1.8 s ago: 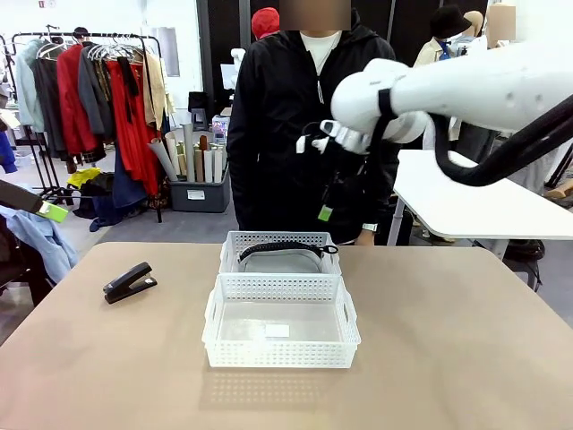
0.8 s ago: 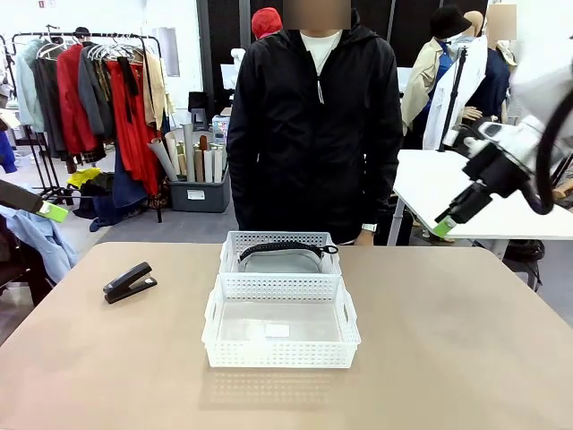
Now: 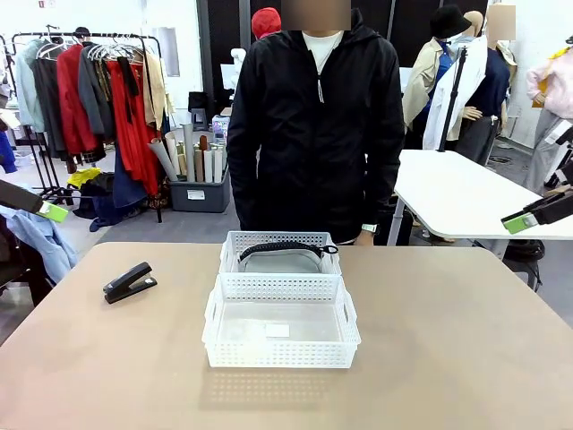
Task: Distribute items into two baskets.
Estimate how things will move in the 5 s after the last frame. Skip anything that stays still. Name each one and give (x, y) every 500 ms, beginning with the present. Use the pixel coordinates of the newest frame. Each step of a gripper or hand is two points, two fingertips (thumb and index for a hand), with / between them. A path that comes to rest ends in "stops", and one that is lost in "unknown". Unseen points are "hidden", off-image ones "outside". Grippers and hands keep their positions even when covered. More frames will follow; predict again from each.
hand on the left: outside (286, 226)/(278, 229) (217, 201)/(192, 204) (192, 222)/(160, 232) (188, 228)/(155, 241) (187, 230)/(154, 243) (190, 230)/(158, 243) (192, 229)/(159, 241) stops
hand on the right: (353, 257)/(357, 271) (353, 257)/(357, 271) (351, 257)/(356, 271) (348, 256)/(353, 269) (342, 254)/(346, 267) (341, 254)/(346, 268) (341, 254)/(346, 268) (348, 256)/(352, 269) (350, 257)/(354, 270) stops
robot's left gripper: (62, 217)/(48, 211) (62, 217)/(48, 211) (62, 217)/(48, 211) (62, 217)/(48, 211) (62, 217)/(48, 211) (65, 212)/(50, 207) (91, 205)/(75, 200) (108, 214)/(94, 206) (120, 230)/(108, 217) (125, 247)/(119, 231) (124, 262)/(120, 245)

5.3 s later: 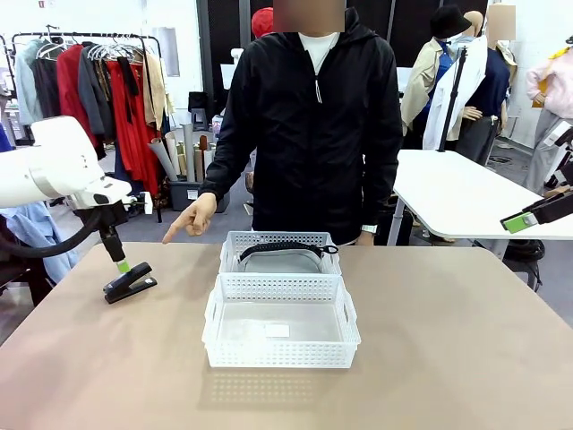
black stapler: (130, 283) (130, 283) (130, 283) (130, 283) (130, 283) (124, 279) (102, 256) (79, 234) (66, 221) stops
hand on the left: (195, 230)/(163, 243) (196, 231)/(164, 243) (197, 231)/(165, 243) (203, 229)/(178, 240) (221, 226)/(222, 232) outside outside outside outside (273, 218)/(268, 226) (291, 205)/(281, 223)
hand on the right: (353, 258)/(357, 271) (353, 259)/(358, 272) (354, 260)/(358, 273) (354, 260)/(358, 273) (355, 260)/(359, 273) (355, 260)/(359, 273) (352, 260)/(356, 274) (348, 260)/(353, 274) (345, 260)/(349, 273) (341, 258)/(345, 271) (339, 255)/(344, 269)
robot's left gripper: (125, 269)/(121, 254) (131, 278)/(127, 262) (133, 291)/(129, 275) (132, 296)/(128, 281) (132, 292)/(130, 285) (132, 292)/(130, 285) (119, 259)/(114, 253) (83, 223)/(72, 220) (80, 225)/(67, 223) stops

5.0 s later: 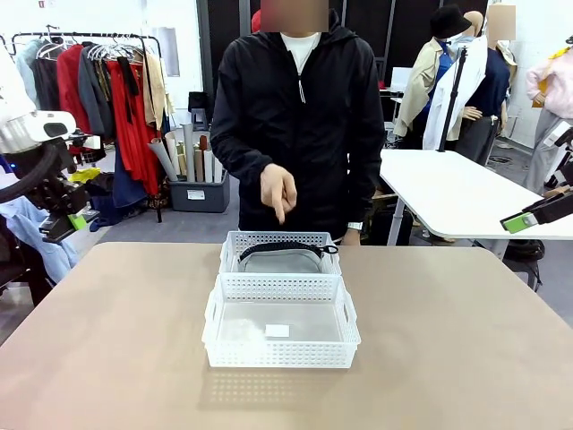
black stapler: (68, 224) (68, 224) (68, 224) (81, 225) (113, 234) (165, 240) (204, 250) (233, 262) (253, 274) (267, 286) (279, 298)
hand on the left: (291, 205)/(281, 223) (290, 230)/(279, 255) (289, 233)/(278, 259) (290, 231)/(278, 257) (292, 231)/(279, 256) (293, 231)/(278, 256) (294, 231)/(279, 256) (296, 231)/(281, 256) (296, 231)/(281, 256) (289, 222)/(276, 242) (279, 210)/(269, 224)
robot's left gripper: (80, 225)/(67, 223) (80, 225)/(67, 223) (80, 225)/(67, 223) (85, 225)/(73, 223) (123, 235)/(111, 232) (175, 245)/(167, 240) (215, 252)/(211, 244) (239, 278)/(239, 269) (256, 285)/(256, 276) (273, 299)/(274, 289) (280, 306)/(282, 295)

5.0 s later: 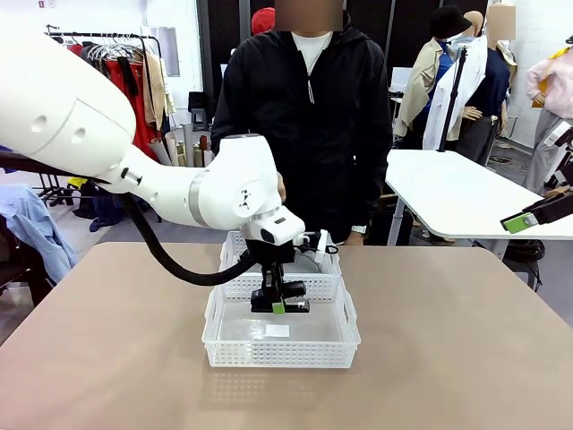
black stapler: (279, 298) (283, 318) (283, 323) stops
robot's left gripper: (280, 306)/(282, 295) (285, 326)/(287, 315) (284, 329)/(285, 318) (281, 332)/(284, 311) (274, 314)/(278, 287) (273, 309)/(277, 283) (273, 310)/(277, 284) (273, 309)/(277, 283) (240, 254)/(234, 231) (126, 225)/(109, 208) (69, 218)/(50, 215)

